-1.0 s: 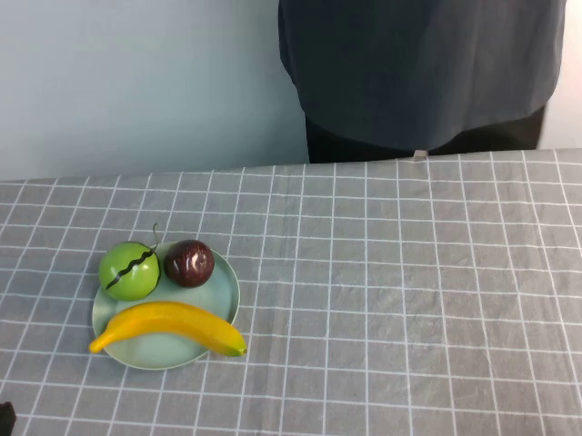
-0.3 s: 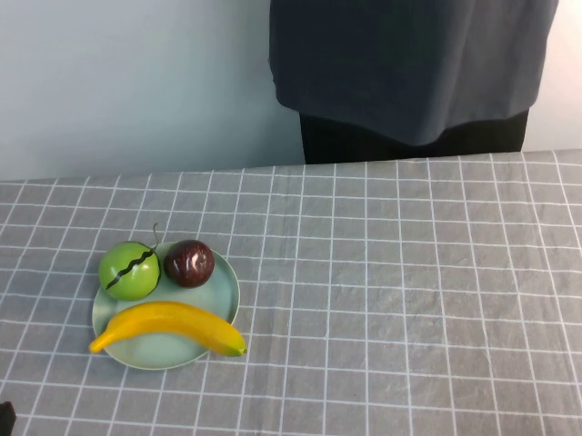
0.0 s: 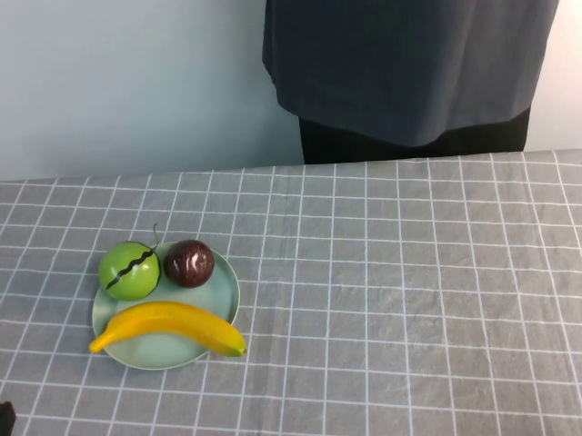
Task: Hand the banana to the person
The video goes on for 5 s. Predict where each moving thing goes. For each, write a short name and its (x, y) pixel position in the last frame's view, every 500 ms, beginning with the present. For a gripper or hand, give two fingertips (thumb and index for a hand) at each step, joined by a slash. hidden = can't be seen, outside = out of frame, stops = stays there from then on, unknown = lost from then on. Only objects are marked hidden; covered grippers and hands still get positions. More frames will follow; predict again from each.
yellow banana: (169, 324) (169, 324) (169, 324) (169, 324) (169, 324) (170, 324) (171, 324) (213, 263) (283, 164) (327, 99) (309, 101)
person's hand: outside outside outside outside outside outside outside outside outside (216, 135)/(242, 169) (244, 136)/(264, 176)
robot's left gripper: outside outside (13, 370)/(13, 370) (123, 344)/(123, 344) (191, 329)/(191, 331) (185, 292)/(181, 337) (192, 300)/(189, 334) (188, 311)/(185, 335) (278, 167)/(285, 196) (337, 96)/(350, 121) (319, 99)/(333, 123)

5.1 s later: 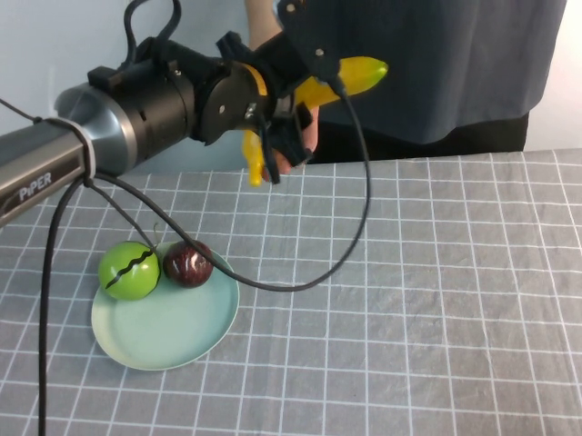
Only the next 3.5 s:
yellow banana: (306, 101) (290, 113) (270, 111) (268, 109) (262, 108) (267, 104) (284, 101) (304, 98)
person's hand: (249, 136)/(268, 177) (240, 125)/(256, 156) (218, 111)/(238, 148) (211, 106)/(231, 144) (203, 110)/(224, 144) (209, 107)/(229, 141) (231, 100)/(245, 134) (251, 91)/(263, 129)
robot's left gripper: (307, 93)/(320, 117) (293, 102)/(305, 125) (251, 82)/(276, 124) (139, 113)/(143, 115) outside (10, 358)/(11, 359) outside outside

